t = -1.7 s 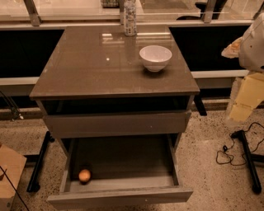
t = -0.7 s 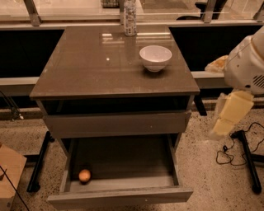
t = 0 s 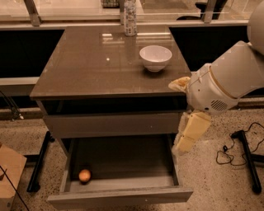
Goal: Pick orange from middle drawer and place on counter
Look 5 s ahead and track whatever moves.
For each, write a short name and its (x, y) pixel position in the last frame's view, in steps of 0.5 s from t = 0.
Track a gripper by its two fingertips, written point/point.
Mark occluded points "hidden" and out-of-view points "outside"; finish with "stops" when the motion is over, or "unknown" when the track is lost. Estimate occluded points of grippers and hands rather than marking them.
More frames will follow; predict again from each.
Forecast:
robot gripper with yellow fingers: (176, 152)/(169, 86) (168, 153)/(162, 87) (147, 157)/(144, 95) (121, 162)/(122, 108) (110, 165)/(114, 117) (107, 167)/(112, 122) (106, 174)/(114, 131) (105, 181)/(115, 142) (101, 182)/(112, 146) (95, 183)/(108, 148) (90, 183)/(104, 151)

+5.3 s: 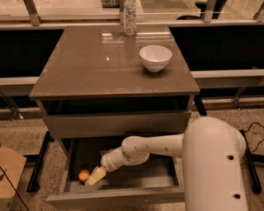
orange: (85, 176) (85, 176) hidden (82, 171) (85, 169) (90, 166) (99, 163) (108, 153) (108, 125) (102, 87) (101, 72)
robot gripper with yellow fingers: (87, 185)/(101, 152) (79, 185)/(92, 155) (73, 184)/(87, 156) (75, 180)/(83, 163) (79, 175)/(84, 163) (83, 172)/(88, 159) (91, 169)/(95, 157) (100, 160)/(103, 146) (100, 133)/(102, 117) (95, 99)/(96, 79) (93, 83)/(95, 64)

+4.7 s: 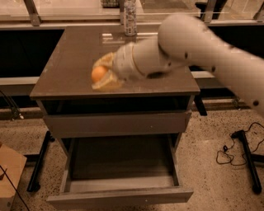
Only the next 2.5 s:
orange: (100, 75) (101, 70) (102, 66) (108, 66) (111, 66) (112, 65)
robot gripper with yellow fingers: (93, 87)/(94, 66) (93, 81)/(95, 63) (94, 76)/(97, 59) (100, 74)/(104, 60) (102, 72)/(108, 59) (103, 71)/(109, 59)

